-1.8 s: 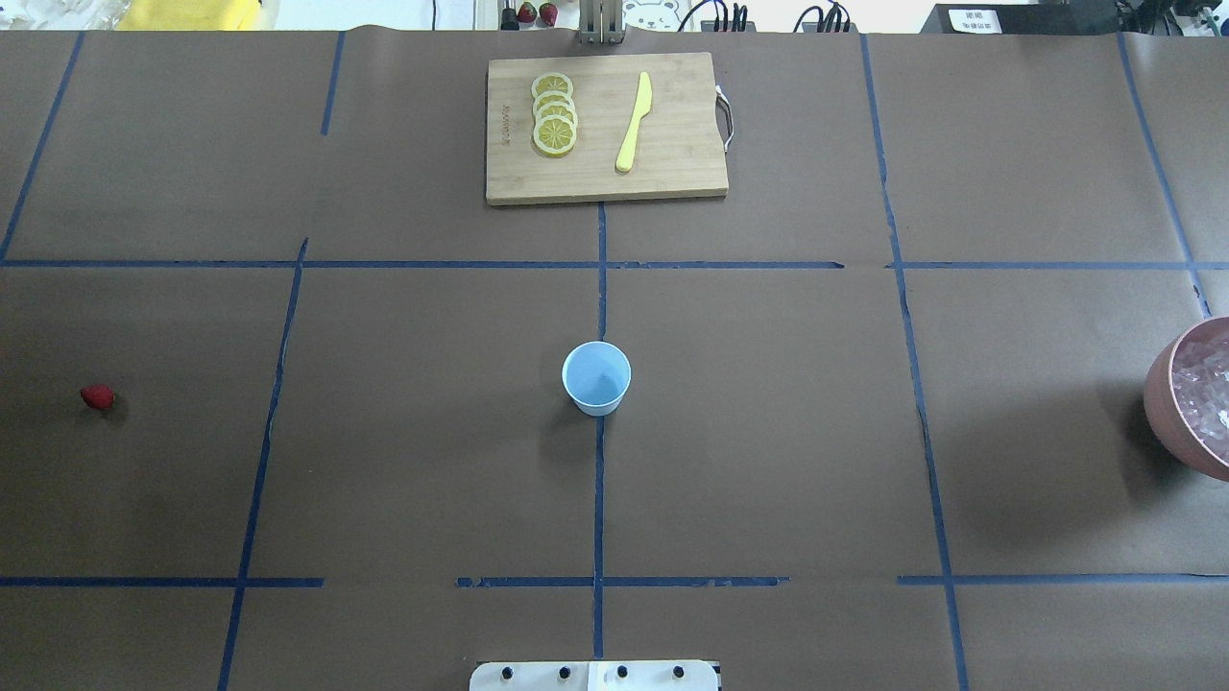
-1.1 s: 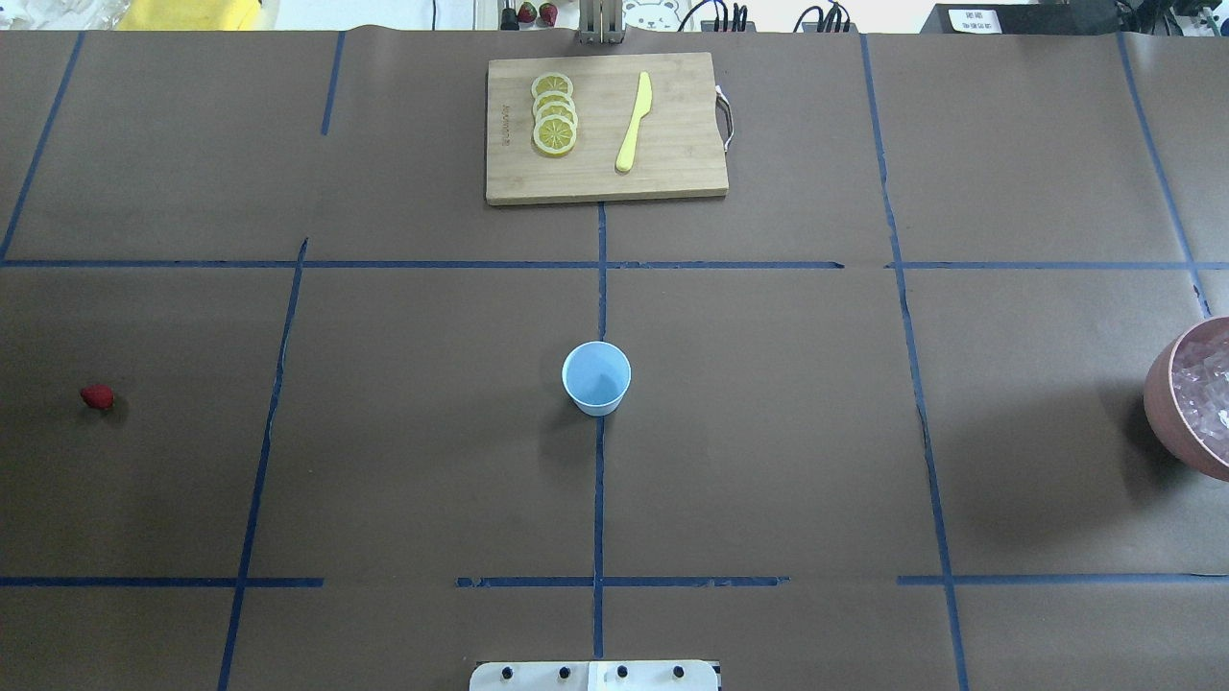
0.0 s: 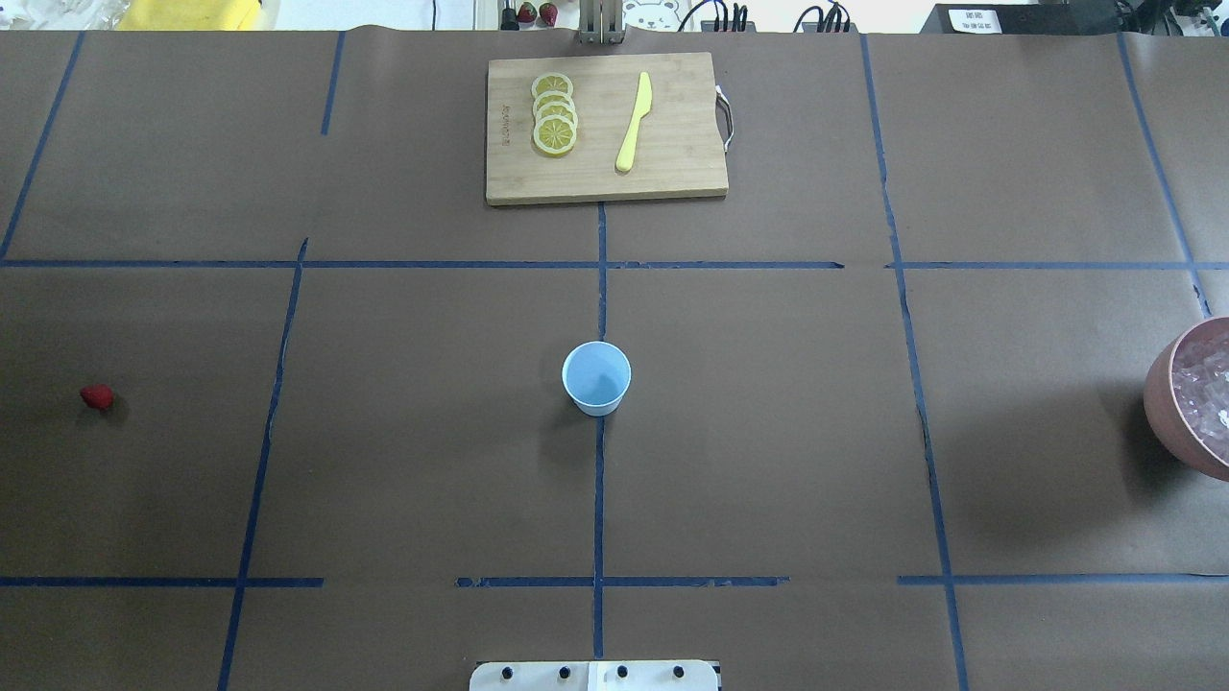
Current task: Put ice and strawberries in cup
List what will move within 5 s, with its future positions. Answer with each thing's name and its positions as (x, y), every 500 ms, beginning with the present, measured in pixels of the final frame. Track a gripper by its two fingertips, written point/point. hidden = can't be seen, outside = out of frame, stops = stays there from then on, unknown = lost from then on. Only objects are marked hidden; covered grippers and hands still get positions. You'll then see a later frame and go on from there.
clear ice cube: (1219, 399) (1219, 399) (1219, 399) (1219, 399) (1219, 399) (1219, 399) (1219, 395) (1219, 390) (1212, 374) (1205, 358) (1197, 342)
robot's right gripper: outside outside (1204, 373)/outside (1204, 395)/outside (1206, 400)/outside (1198, 401)/outside (1202, 399)/outside (1206, 400)/outside (1214, 409)/outside (1211, 400)/outside (1196, 340)/(1219, 358)

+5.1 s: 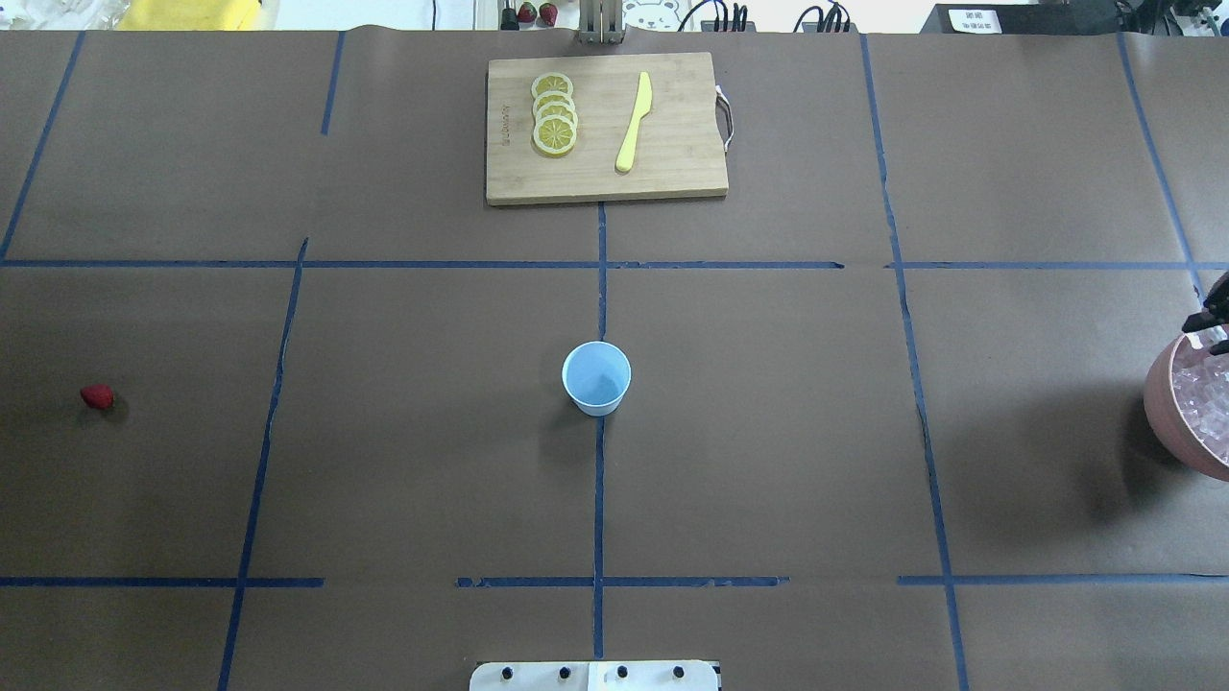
clear ice cube: (1196, 340) (988, 317) (773, 323) (646, 349) (622, 372) (599, 396) stops
robot's right gripper: (1182, 330)/(1204, 348) (990, 300)/(1012, 318) (735, 319)/(758, 337) (607, 341)/(629, 358) (588, 347)/(609, 363) (574, 338)/(613, 368) (616, 303)/(670, 348) (846, 266)/(917, 314) (1090, 297)/(1174, 324) outside outside

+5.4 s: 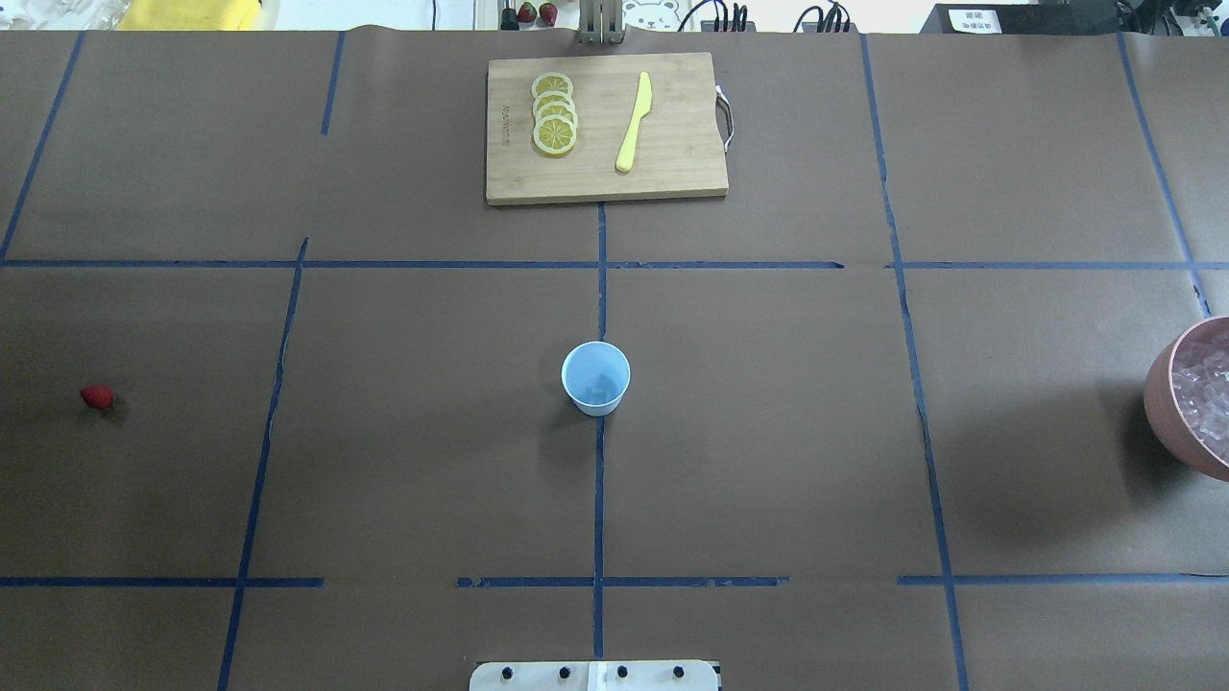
robot's right gripper: outside outside outside outside outside outside outside outside outside outside (1082, 305)/(1099, 307)

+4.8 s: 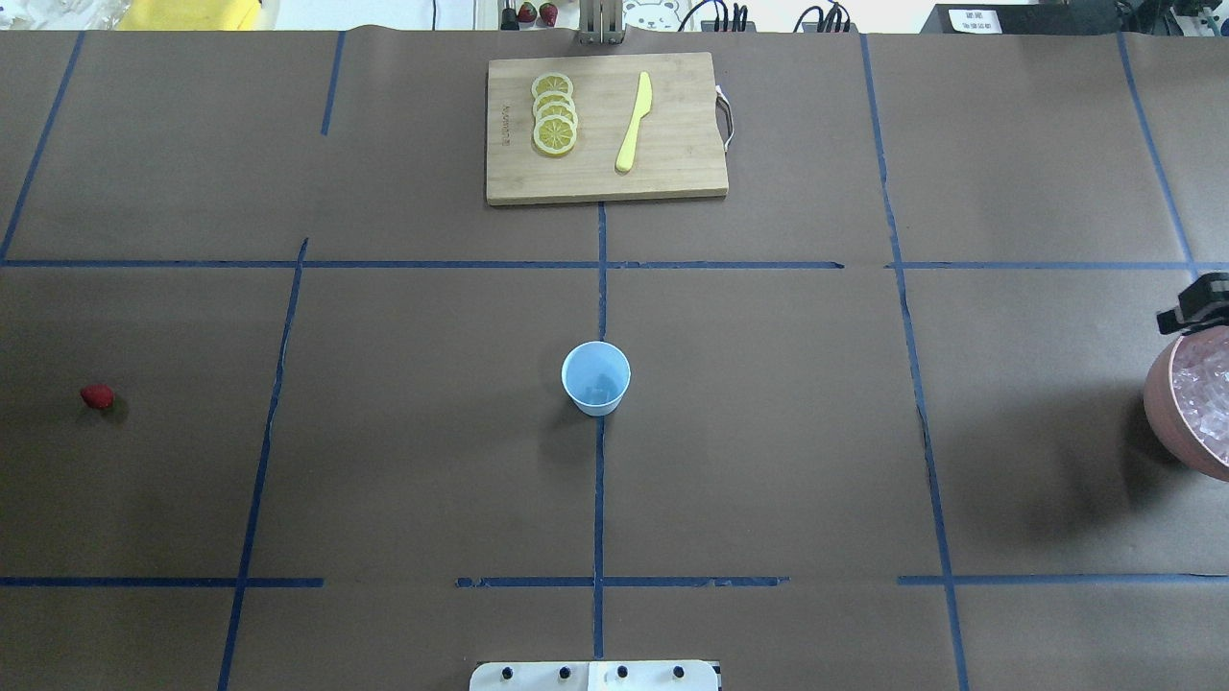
clear ice cube: (1175, 332) (988, 310) (793, 332) (667, 355) (612, 365) (594, 372) (595, 380) stops
robot's right gripper: (1161, 328)/(1177, 328) (964, 299)/(981, 303) (771, 322)/(789, 329) (645, 349)/(664, 355) (591, 360)/(609, 366) (572, 356)/(594, 364) (564, 331)/(636, 358) (740, 279)/(816, 303) (989, 290)/(1068, 296) (1172, 307)/outside (1215, 344)/outside

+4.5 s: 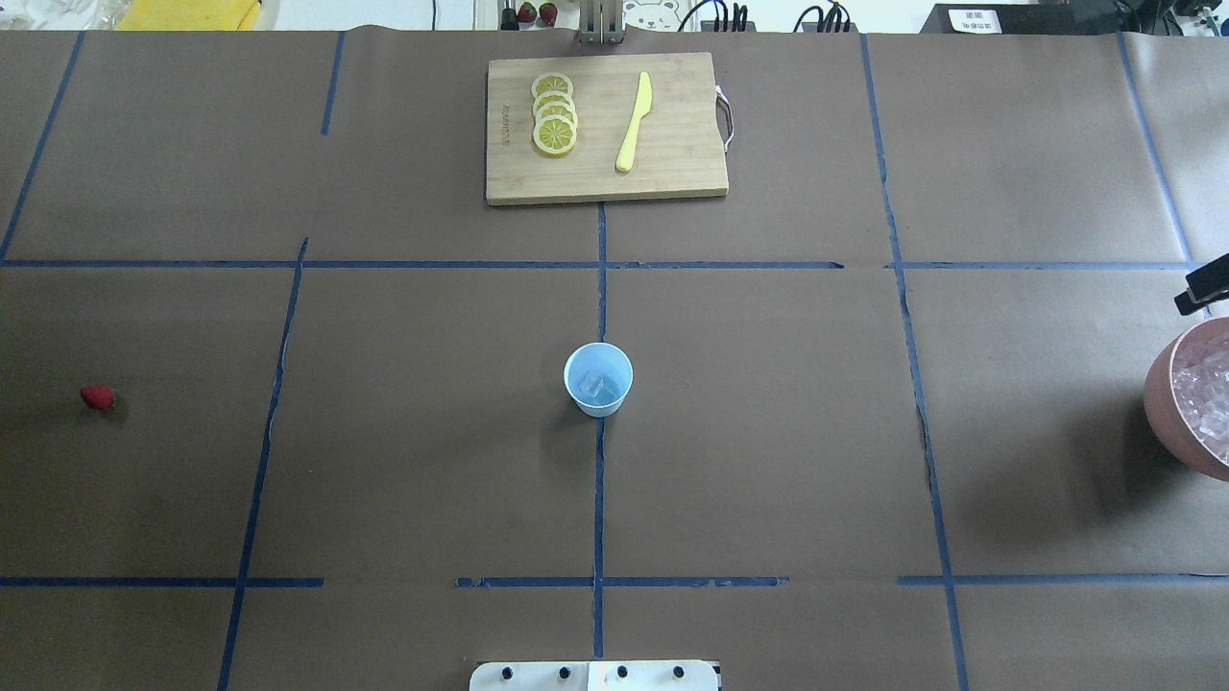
clear ice cube: hidden hidden hidden hidden hidden hidden hidden hidden hidden (876, 336) (700, 346)
robot's right gripper: (1173, 308)/outside (1216, 344)/outside (1222, 358)/outside (1208, 369)/outside (1207, 377)/outside (1220, 383)/outside (1223, 378)/outside outside (1111, 321)/(1128, 325) (833, 335)/(851, 343) (639, 343)/(657, 352)

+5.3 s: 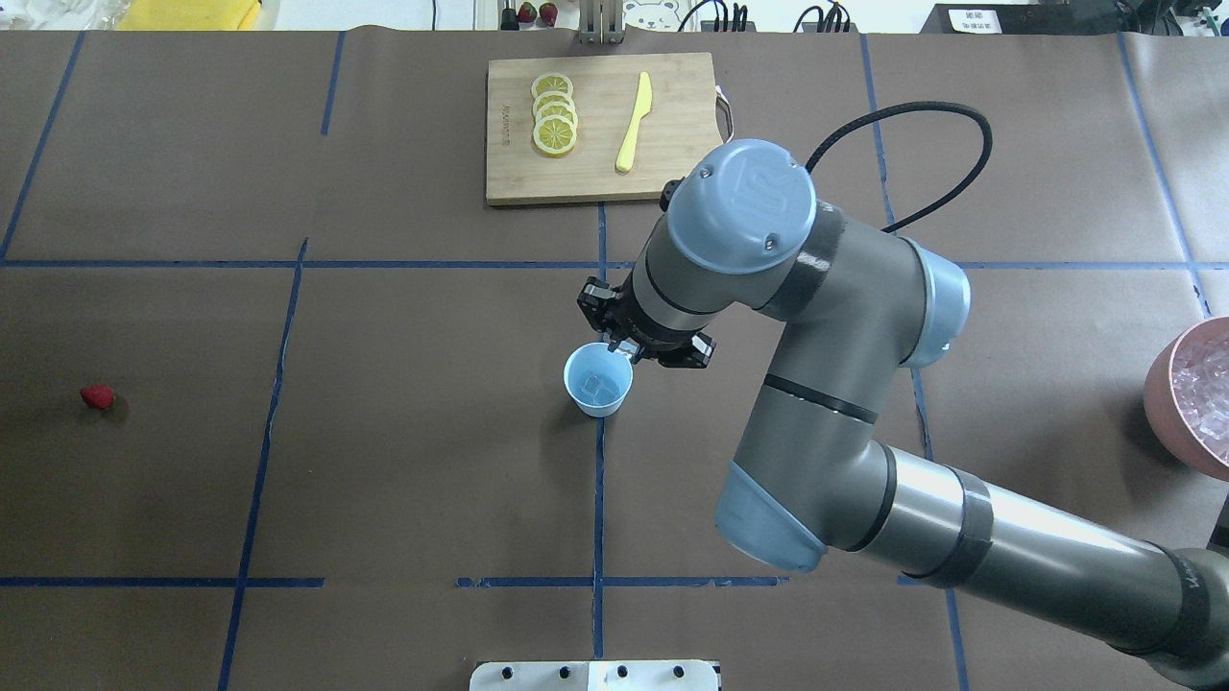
clear ice cube: (626, 349) (602, 374) (605, 393) stops
robot's left gripper: outside outside outside outside outside/(33, 379) (30, 394)/(102, 399) (50, 413)/(121, 419) (73, 419)/(117, 423) (104, 412)/(128, 414) (223, 381)/(250, 379) (415, 414)/(444, 413)
robot's right gripper: (597, 355)/(614, 363) (588, 361)/(606, 370) (564, 346)/(630, 378) (580, 314)/(648, 351) (816, 245)/(894, 288) (978, 244)/(1058, 277) (990, 246)/(1071, 277) (990, 245)/(1071, 277) (989, 244)/(1070, 276) (1003, 252)/(1083, 282) (1048, 262)/(1130, 286)

